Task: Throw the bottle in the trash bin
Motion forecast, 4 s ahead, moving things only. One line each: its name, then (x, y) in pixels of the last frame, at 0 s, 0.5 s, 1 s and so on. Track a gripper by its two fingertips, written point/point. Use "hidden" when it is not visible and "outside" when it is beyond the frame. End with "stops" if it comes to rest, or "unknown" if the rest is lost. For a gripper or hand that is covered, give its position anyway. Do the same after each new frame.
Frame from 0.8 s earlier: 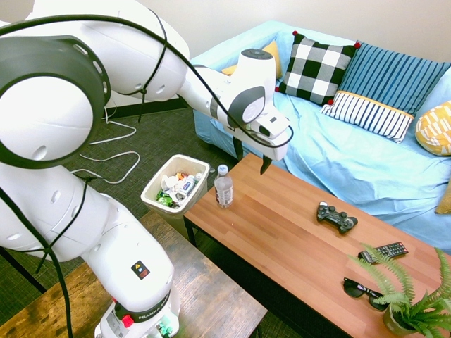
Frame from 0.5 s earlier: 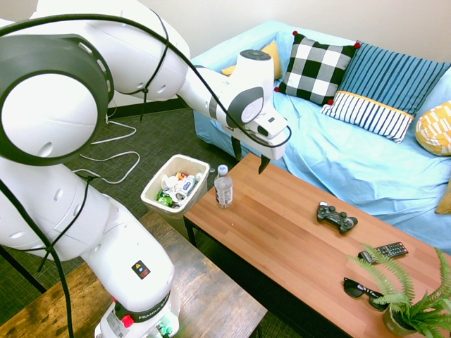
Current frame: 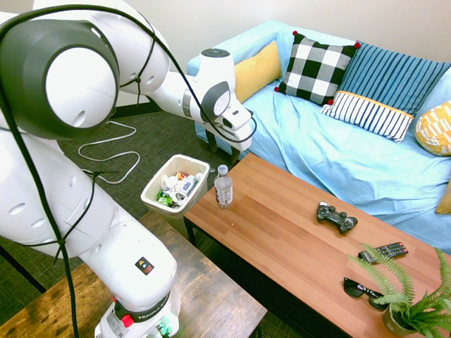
clear plastic bottle: (223, 188) (223, 188) (223, 188) (223, 188) (220, 174) (214, 160) (179, 156) (179, 162) (175, 163)
gripper: (235, 163)/(218, 151) (232, 179)/(217, 168) (232, 181)/(217, 170) (232, 180)/(220, 170) (229, 175)/(224, 171) (213, 145)/(207, 141) (179, 141)/(173, 140) (177, 150)/(172, 149) (183, 151)/(176, 149)

